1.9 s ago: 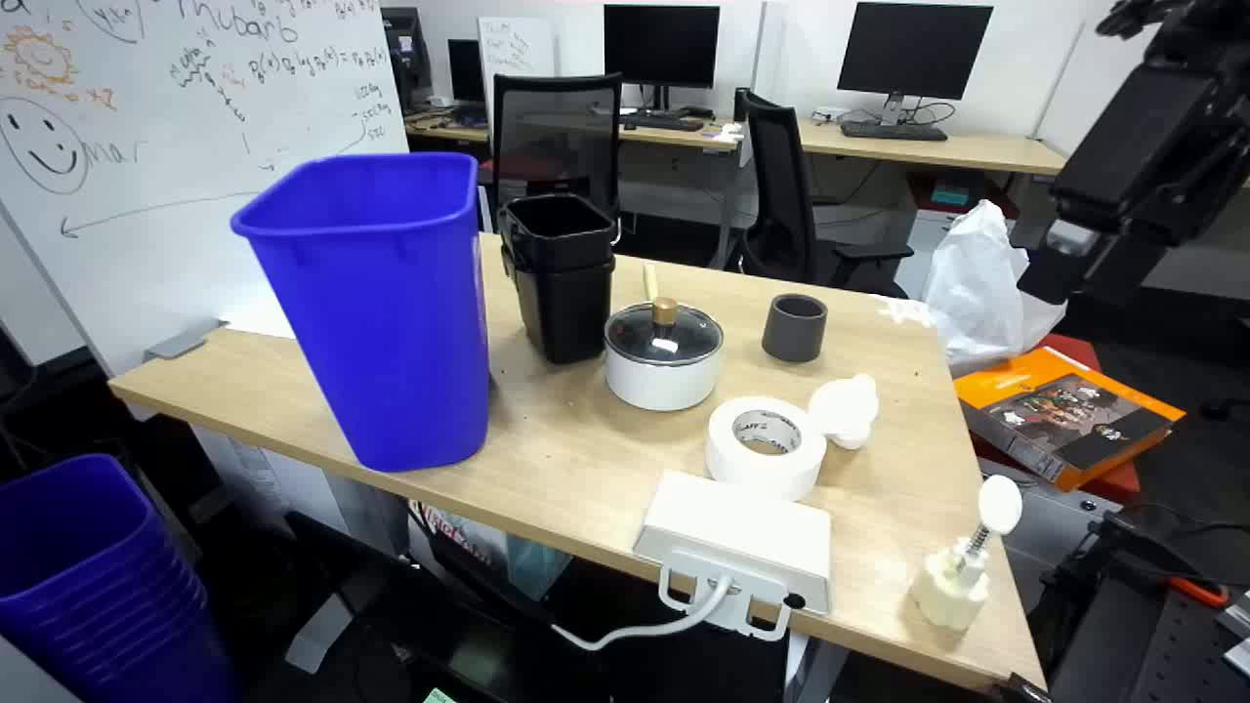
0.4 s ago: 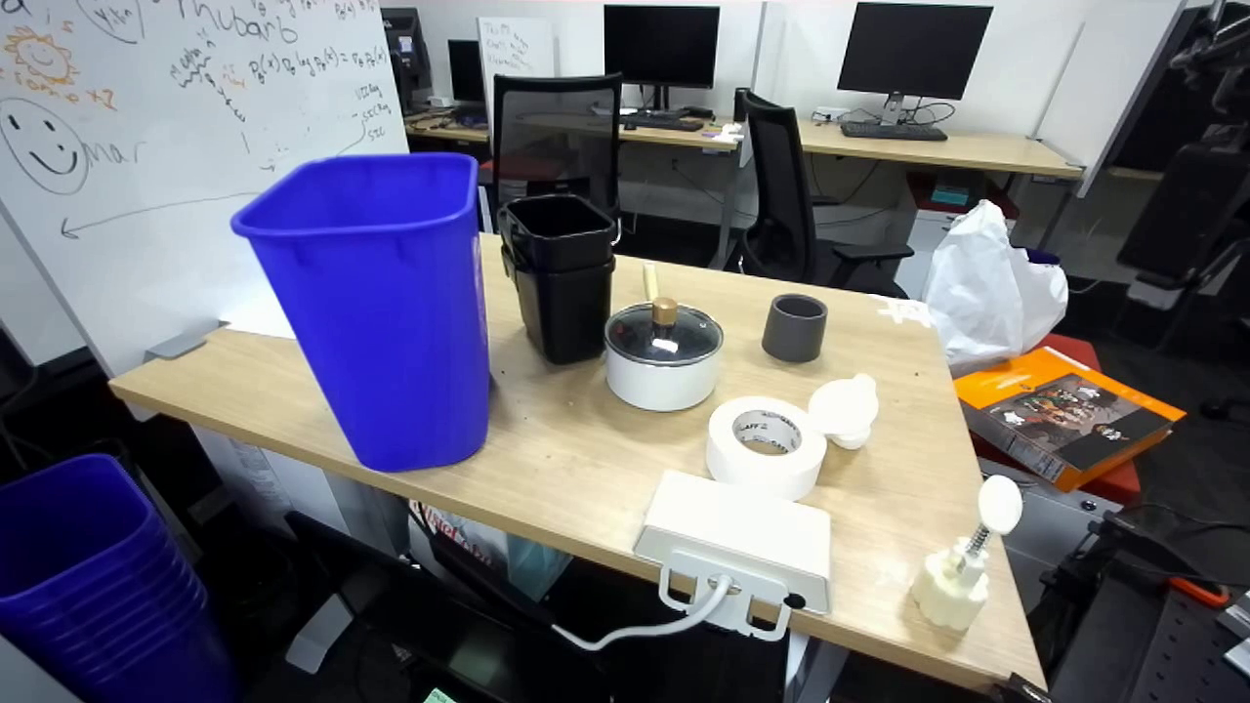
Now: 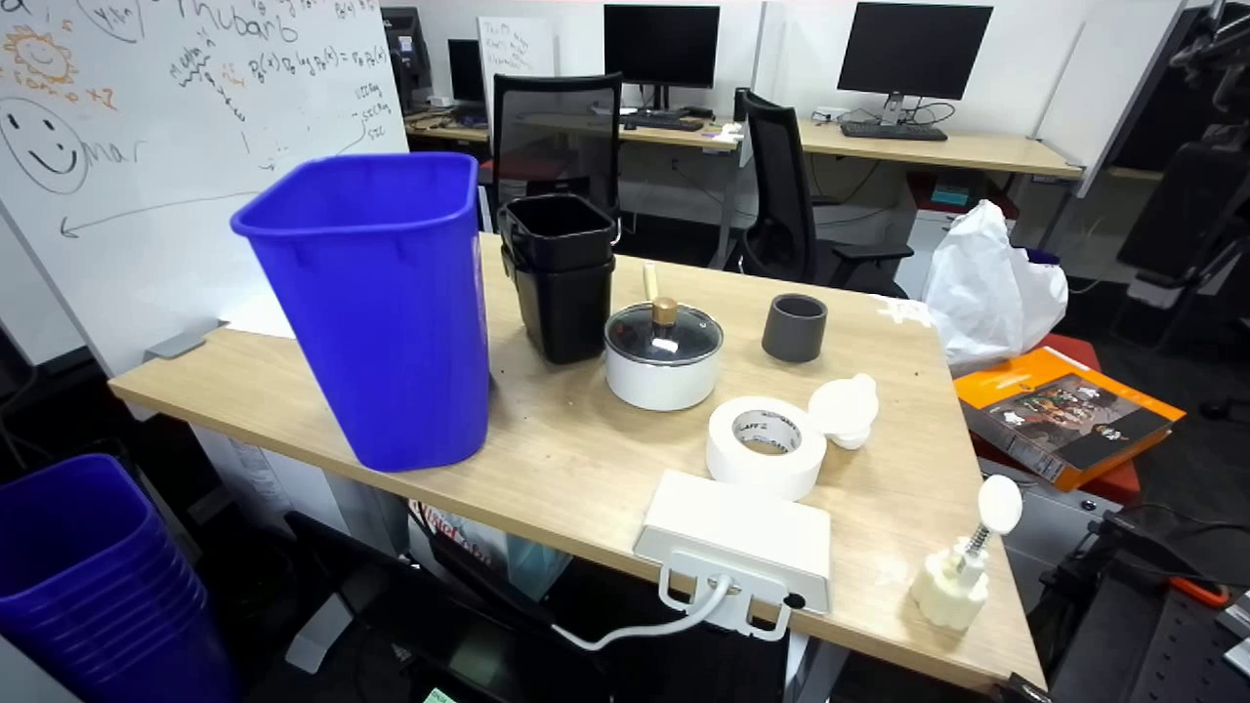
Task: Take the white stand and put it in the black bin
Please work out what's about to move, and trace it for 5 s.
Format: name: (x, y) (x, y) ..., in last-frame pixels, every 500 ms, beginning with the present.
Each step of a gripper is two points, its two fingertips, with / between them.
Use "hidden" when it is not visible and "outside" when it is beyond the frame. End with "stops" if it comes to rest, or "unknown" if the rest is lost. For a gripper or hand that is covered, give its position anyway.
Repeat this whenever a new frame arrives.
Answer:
black robot gripper: (1133, 340)/(1219, 351) (1118, 346)/(1209, 361) (1100, 383)/(1210, 400) (1094, 404)/(1220, 425) (1093, 406)/(1224, 428) (1092, 403)/(1226, 426) (1080, 414)/(1226, 439) (1062, 434)/(1225, 460) (1021, 472)/(1195, 513) (1002, 471)/(1173, 516) (986, 465)/(1152, 512)

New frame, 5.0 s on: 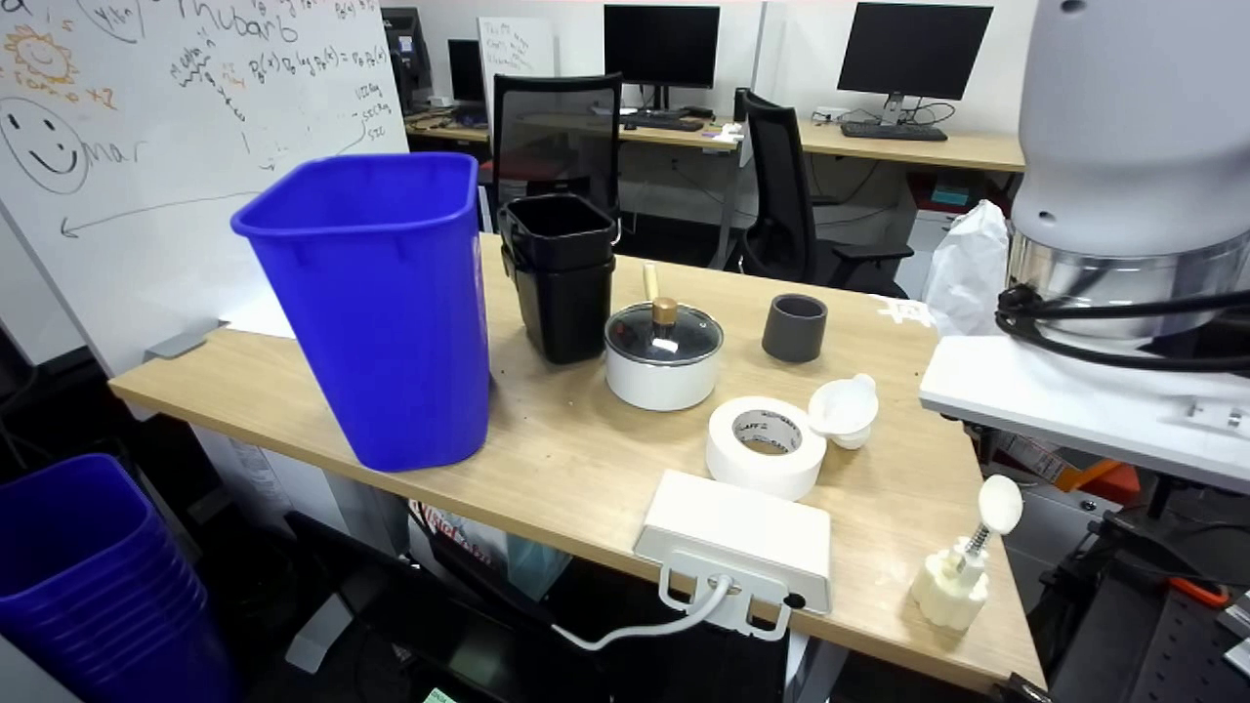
white stand with spring plunger: (965, 558) (965, 558) (965, 558) (963, 556) (941, 523) (919, 490) (830, 421) (742, 366) (675, 339) (636, 299) (604, 259)
black robot gripper: (986, 465)/(1152, 512) (960, 478)/(1096, 543) (948, 478)/(1066, 545) (964, 486)/(1037, 528) (952, 458)/(1000, 486) (940, 430)/(963, 444) (849, 372)/(870, 385) (759, 327)/(778, 340) (692, 304)/(711, 316) (657, 258)/(676, 270) (629, 211)/(646, 223)

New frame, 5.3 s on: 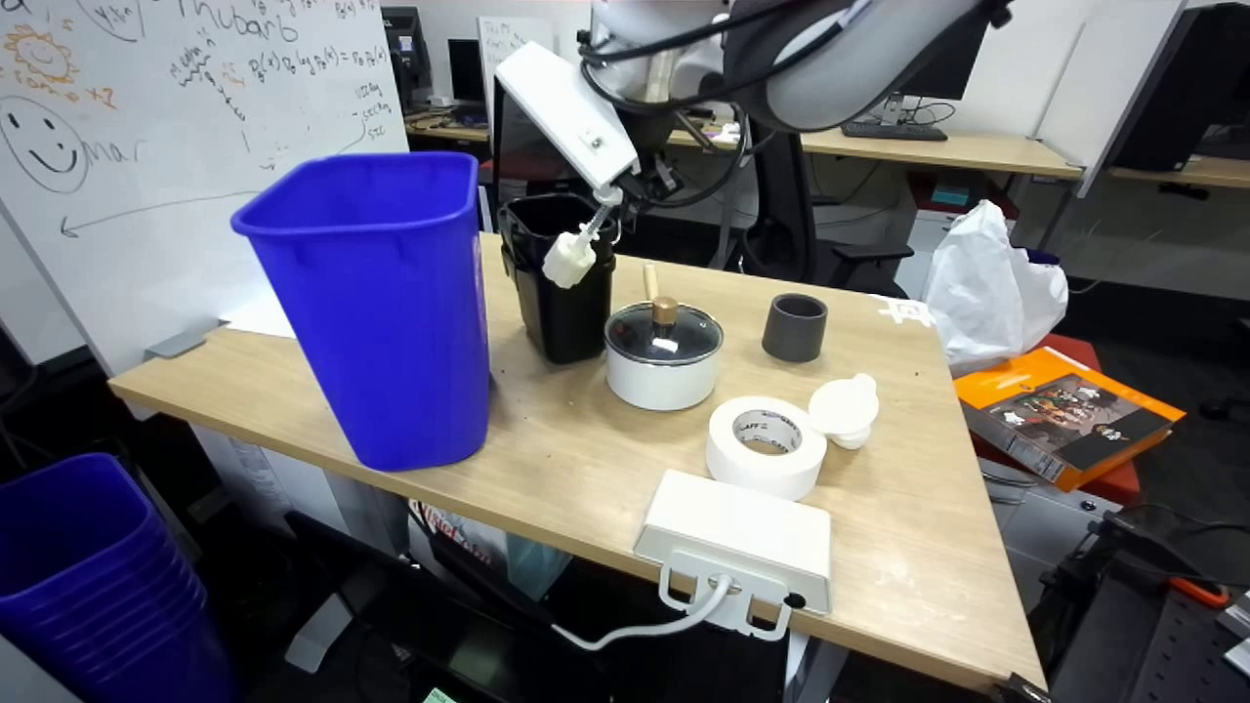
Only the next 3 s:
white stand with spring plunger: (588, 232) (581, 169) (594, 182) (566, 223) hidden hidden hidden
black robot gripper: (615, 180)/(633, 191) (610, 117)/(627, 129) (608, 150)/(625, 159) (568, 186)/(586, 196) (556, 195)/(594, 214) (551, 189)/(598, 212) (549, 180)/(602, 203)

